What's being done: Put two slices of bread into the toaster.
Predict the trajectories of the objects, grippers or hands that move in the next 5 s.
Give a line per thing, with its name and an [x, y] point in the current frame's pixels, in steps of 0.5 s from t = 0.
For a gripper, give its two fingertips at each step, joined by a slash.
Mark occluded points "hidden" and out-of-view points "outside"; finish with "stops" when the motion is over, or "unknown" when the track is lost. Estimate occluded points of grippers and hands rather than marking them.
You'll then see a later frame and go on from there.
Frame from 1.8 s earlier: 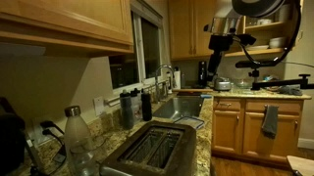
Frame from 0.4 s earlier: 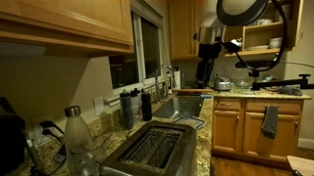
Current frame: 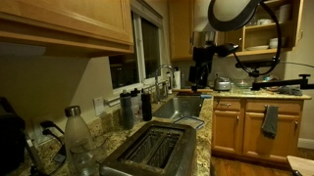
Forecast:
gripper: [204, 83]/[195, 90] [199, 88]/[186, 94] [195, 93]/[179, 98] [187, 99]/[170, 104] [185, 106]/[168, 110] [181, 112]/[164, 115] [182, 113]/[164, 117] [179, 121]/[162, 125] [174, 125]/[157, 127] [174, 126]/[157, 128] [176, 124]/[159, 128]

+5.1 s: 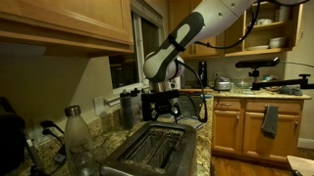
gripper: [176, 125]/[159, 128] [176, 130]/[159, 133] [176, 131]/[162, 134] [171, 132]/[165, 133] [172, 131]/[166, 133] [169, 131]/[167, 132] [169, 131]/[166, 132] [166, 129]/[163, 130] [163, 126]/[160, 127] [158, 120]/[156, 120] [158, 116]/[156, 116]

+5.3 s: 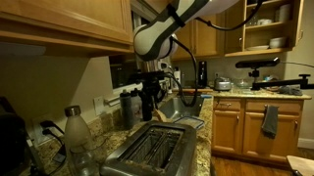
slice of bread: [160, 118] [158, 113] [166, 112] [166, 111] [166, 111] [161, 115] [152, 121] [150, 127] [148, 129] [139, 137] [140, 145]
gripper: [157, 110]/[154, 111] [154, 105]/[151, 105] [162, 104]/[159, 104] [165, 97]/[162, 97] [161, 95]/[157, 95] [156, 98]/[152, 98] [147, 103]/[143, 103] [144, 110]/[140, 109] [141, 111]/[137, 110] [133, 116]/[128, 115] [133, 125]/[125, 123]

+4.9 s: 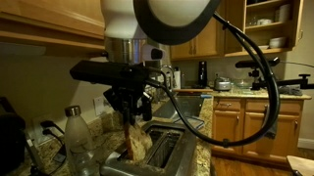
slice of bread: [138, 143] [144, 151] stops
gripper: [131, 124]/[127, 123] [139, 125]/[121, 121] [150, 123]/[124, 118] [152, 123]/[125, 119] [155, 117]/[131, 112] [162, 110]/[141, 105] [172, 108]/[153, 103] [184, 107]/[166, 103] [191, 102]/[172, 100] [195, 104]/[175, 103] [198, 106]/[179, 108]

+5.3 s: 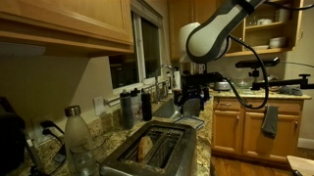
gripper: [201, 110]/[183, 113] [202, 114]/[185, 119] [203, 119]/[187, 125] [197, 119]/[182, 124] [192, 123]/[177, 128] [192, 126]/[178, 131] [192, 126]/[180, 133] [189, 127]/[178, 134] [185, 130]/[174, 136] [184, 131]/[174, 137] [181, 133]/[176, 136]

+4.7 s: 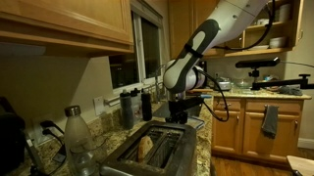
slice of bread: hidden hidden hidden hidden hidden [171, 125] [173, 117] [175, 108] [176, 105] stops
gripper: [182, 132]/[175, 136] [181, 133]/[176, 136] [179, 132]/[176, 133] [176, 130]/[174, 131] [173, 126]/[171, 127] [173, 119]/[170, 120] [178, 109]/[175, 110] [181, 98]/[178, 99] [183, 91]/[180, 93] [184, 89]/[181, 90] [182, 90]/[178, 92]

